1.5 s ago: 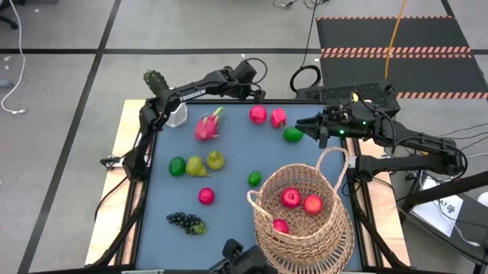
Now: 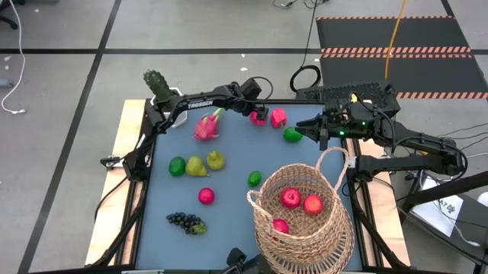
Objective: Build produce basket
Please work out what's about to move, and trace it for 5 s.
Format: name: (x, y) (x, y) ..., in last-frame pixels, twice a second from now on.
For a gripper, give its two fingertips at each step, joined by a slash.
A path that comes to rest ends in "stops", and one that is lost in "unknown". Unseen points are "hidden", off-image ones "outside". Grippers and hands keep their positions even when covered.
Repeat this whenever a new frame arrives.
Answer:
red pomegranate: (258, 115) (258, 115) (258, 115) (259, 112) (262, 108) (262, 125) (263, 142) (262, 150) (261, 155) (260, 159) (259, 160)
robot's left gripper: (250, 111)/(264, 116) (249, 112)/(263, 117) (250, 111)/(263, 116) (251, 109)/(263, 114) (255, 105)/(265, 112) (256, 116)/(261, 127) (262, 136)/(257, 146) (261, 146)/(255, 155) (261, 148)/(255, 157) (261, 153)/(255, 161) (260, 153)/(255, 160)
robot's right gripper: (295, 128)/(296, 124) (295, 128)/(296, 124) (295, 128)/(296, 125) (296, 129)/(297, 125) (296, 128)/(298, 124) (300, 128)/(299, 120) (282, 146)/(276, 122) (278, 161)/(269, 133) (270, 169)/(258, 142) (266, 172)/(253, 145) (264, 172)/(252, 145)

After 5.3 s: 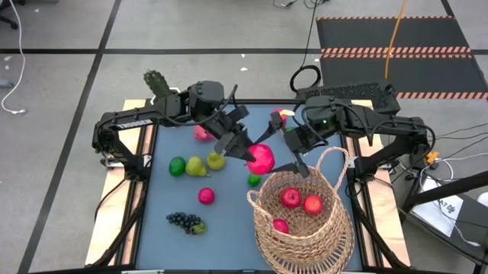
red pomegranate: (259, 159) (263, 156) (281, 158) (294, 175) (294, 194) (291, 206) (293, 210) (297, 211) (296, 216) stops
robot's left gripper: (260, 151)/(257, 159) (267, 130)/(265, 138) (249, 105)/(253, 113) (239, 116)/(246, 126) (238, 124)/(247, 138) (239, 127)/(247, 142) (239, 130)/(247, 146) (239, 131)/(247, 147) (239, 131)/(247, 146) (234, 133)/(243, 149) (234, 131)/(243, 146)
robot's right gripper: (265, 171)/(253, 145) (271, 169)/(260, 143) (289, 168)/(281, 146) (298, 184)/(297, 168) (294, 201)/(303, 190) (286, 211)/(297, 201) (286, 214)/(300, 205) (289, 214)/(303, 205) (289, 221)/(301, 210) (292, 223)/(302, 212) (293, 223)/(303, 212)

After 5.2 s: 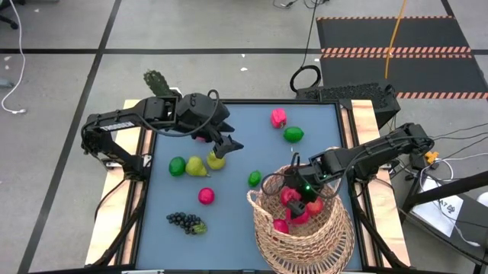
red pomegranate: (298, 213) (297, 214) (296, 215) (293, 214) (289, 213) (291, 210) (294, 204) (292, 203) (289, 204) (284, 208) (279, 212)
robot's left gripper: (234, 131)/(243, 146) (234, 129)/(243, 145) (234, 129)/(243, 145) (234, 129)/(243, 145) (234, 129)/(243, 145) (234, 128)/(243, 144) (236, 127)/(246, 142) (273, 165)/(272, 178) (291, 188)/(291, 188) (286, 199)/(286, 199) (284, 187)/(284, 188)
robot's right gripper: (292, 218)/(303, 206) (290, 221)/(299, 209) (291, 221)/(300, 208) (290, 216)/(298, 201) (287, 222)/(287, 205) (302, 222)/(290, 202) (298, 216)/(287, 193) (299, 213)/(292, 190) (293, 208)/(294, 189) (290, 210)/(292, 192) (292, 210)/(295, 194)

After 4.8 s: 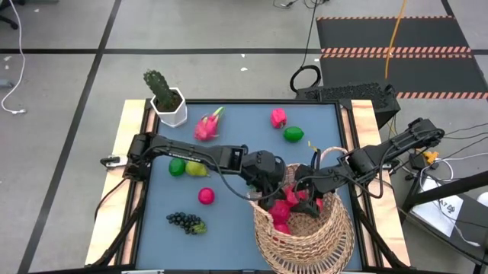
robot's left gripper: (286, 198)/(286, 199) (272, 165)/(272, 166) (253, 139)/(253, 140) (241, 141)/(242, 142) (233, 164)/(234, 165) (230, 170)/(235, 172) (233, 157)/(238, 159) (221, 128)/(226, 130) (210, 111)/(218, 115) (203, 114)/(211, 119) (203, 112)/(210, 116)
robot's right gripper: (290, 210)/(293, 192) (290, 203)/(292, 190) (285, 181)/(285, 168) (294, 157)/(294, 152) (304, 161)/(304, 161) (310, 163)/(310, 163) (308, 152)/(308, 152) (297, 130)/(297, 130) stops

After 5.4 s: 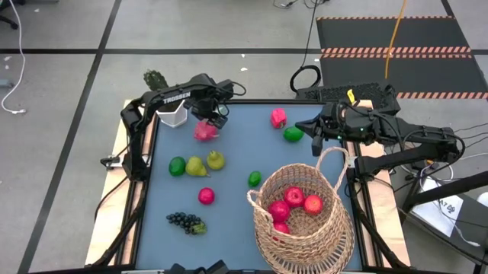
pink dragon fruit: (207, 126) (207, 126) (207, 127) (208, 126) (213, 123) (220, 115) (238, 111) (249, 116) (248, 114) stops
robot's left gripper: (200, 120)/(208, 124) (204, 119)/(211, 123) (205, 120)/(209, 122) (208, 122)/(208, 122) (211, 116)/(212, 116) (218, 104)/(218, 104) (234, 96)/(234, 97) (244, 96)/(244, 97) (244, 96)/(244, 97) (243, 92)/(243, 92) (243, 92)/(243, 93)
robot's right gripper: (296, 125)/(296, 125) (296, 123)/(296, 123) (296, 123)/(296, 123) (296, 123)/(296, 123) (296, 123)/(296, 123) (297, 124)/(297, 124) (293, 118)/(293, 117) (284, 124)/(285, 115) (274, 140)/(275, 126) (270, 133)/(274, 120) (270, 127)/(274, 114)

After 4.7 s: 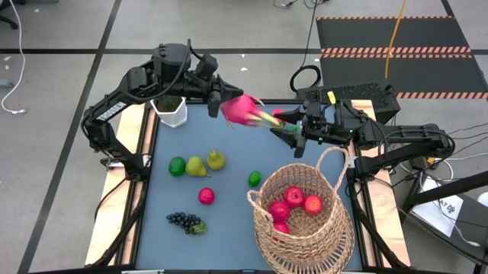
pink dragon fruit: (246, 111) (245, 113) (244, 115) (251, 126) (268, 152) (288, 166) (303, 193) (303, 197) (303, 203) (302, 209) (302, 215)
robot's left gripper: (243, 92)/(243, 92) (243, 92)/(243, 92) (243, 93)/(243, 93) (243, 100)/(245, 106) (242, 96)/(245, 107) (239, 98)/(242, 107) (238, 94)/(243, 102) (238, 95)/(243, 103) (240, 103)/(244, 114) (241, 106)/(245, 117) (241, 107)/(245, 118)
robot's right gripper: (270, 128)/(274, 115) (271, 125)/(273, 116) (272, 122)/(272, 121) (276, 124)/(276, 124) (290, 141)/(290, 141) (314, 158)/(314, 158) (323, 176)/(323, 176) (318, 184)/(318, 184) (320, 190)/(320, 190) (315, 204)/(315, 203) (313, 208)/(315, 205)

